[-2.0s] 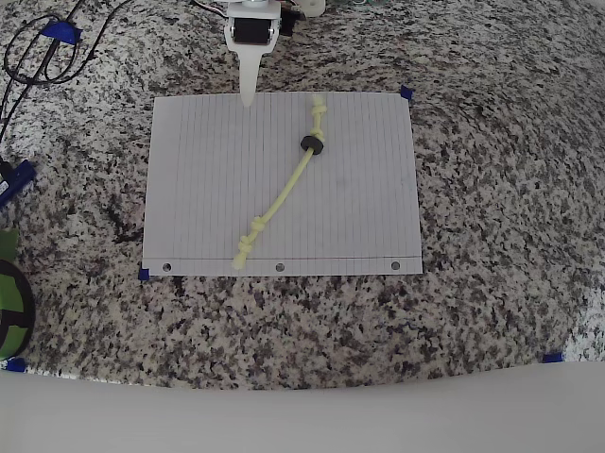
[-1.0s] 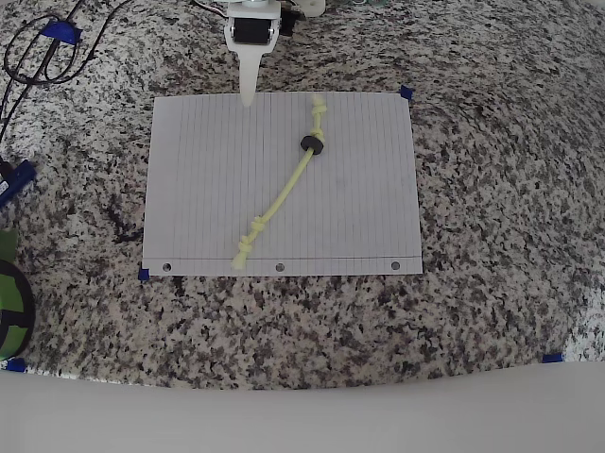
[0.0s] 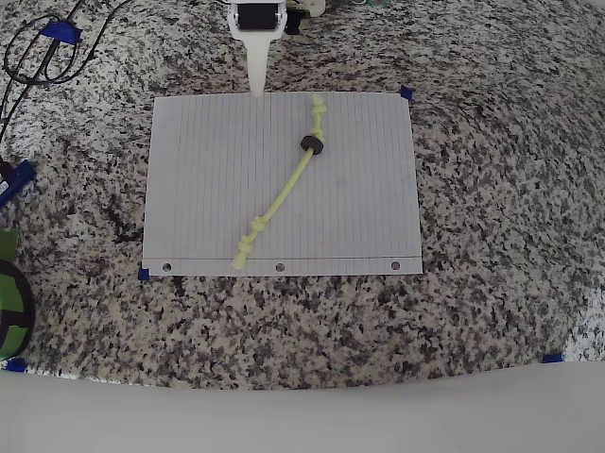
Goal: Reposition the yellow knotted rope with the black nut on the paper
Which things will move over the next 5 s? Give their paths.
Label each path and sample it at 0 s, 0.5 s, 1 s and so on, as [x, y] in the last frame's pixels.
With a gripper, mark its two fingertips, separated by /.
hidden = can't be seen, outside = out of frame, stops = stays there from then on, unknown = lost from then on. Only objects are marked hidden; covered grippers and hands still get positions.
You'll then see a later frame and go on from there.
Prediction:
yellow knotted rope: [286, 187] [286, 187] [286, 187] [286, 187] [286, 187] [286, 187] [286, 187] [284, 187] [277, 191] [281, 179] [263, 141]
black nut: [312, 144] [312, 144] [312, 144] [312, 144] [312, 144] [312, 144] [312, 144] [309, 142] [296, 160] [287, 177] [260, 167]
white robot gripper: [256, 93]/[257, 97] [262, 90]/[274, 110] [271, 105]/[297, 120] [289, 112]/[322, 118] [294, 109]/[327, 111] [299, 111]/[331, 114] [299, 115]/[329, 119] [301, 116]/[319, 119] [298, 123]/[310, 125] [302, 116]/[313, 118] [274, 88]/[282, 91]

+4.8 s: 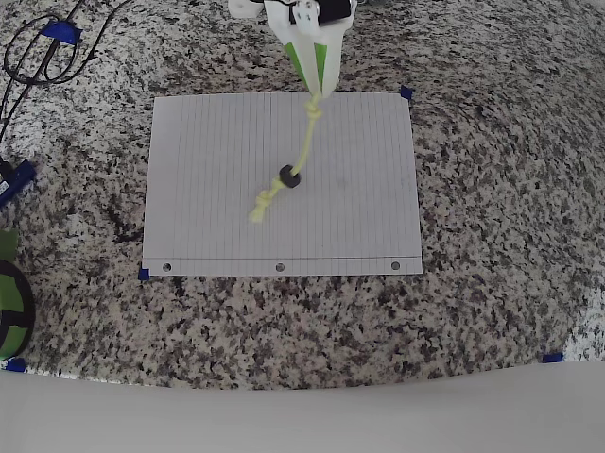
yellow knotted rope: [296, 155] [214, 120] [138, 73] [219, 113] [216, 124] [236, 133] [255, 143] [267, 149] stops
black nut: [289, 176] [216, 152] [137, 99] [206, 132] [207, 132] [214, 135] [220, 138] stops
white robot gripper: [314, 96]/[324, 98] [214, 76]/[219, 79] [144, 59]/[147, 61] [244, 80]/[251, 83] [263, 96]/[269, 100] [274, 100]/[286, 103] [285, 104]/[302, 106] [263, 106]/[276, 112] [219, 108]/[224, 122] [209, 112]/[209, 131] [198, 123]/[197, 144]

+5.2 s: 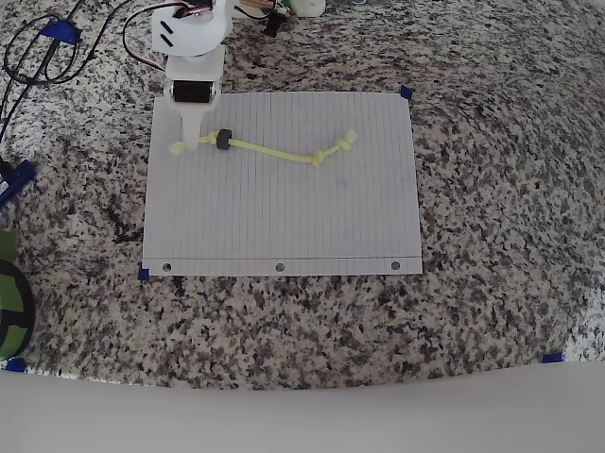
yellow knotted rope: [267, 149] [267, 149] [264, 151] [264, 151] [264, 151] [264, 154] [237, 161] [169, 168] [106, 80] [132, 100] [203, 118]
black nut: [224, 140] [224, 140] [223, 140] [222, 141] [222, 141] [222, 141] [200, 141] [144, 140] [107, 102] [132, 125] [198, 148]
white robot gripper: [194, 128]/[192, 150] [193, 133]/[190, 156] [194, 135]/[192, 149] [193, 135]/[191, 156] [193, 136]/[190, 158] [191, 136]/[188, 152] [172, 128]/[168, 135] [127, 107]/[119, 113] [83, 45]/[78, 48] [115, 62]/[110, 66] [197, 105]/[196, 110]

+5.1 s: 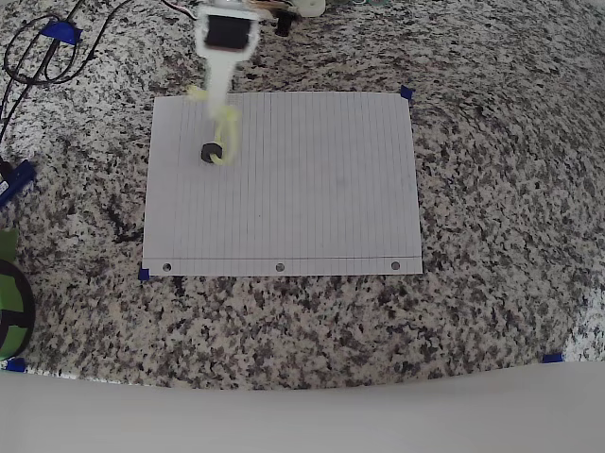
yellow knotted rope: [217, 122] [267, 134] [281, 139] stops
black nut: [212, 153] [240, 151] stops
white robot gripper: [214, 113]/[214, 119] [287, 117]/[295, 121] [291, 116]/[311, 122] [265, 111]/[280, 117] [248, 103]/[253, 109] [252, 100]/[252, 105] [257, 101]/[258, 105] stops

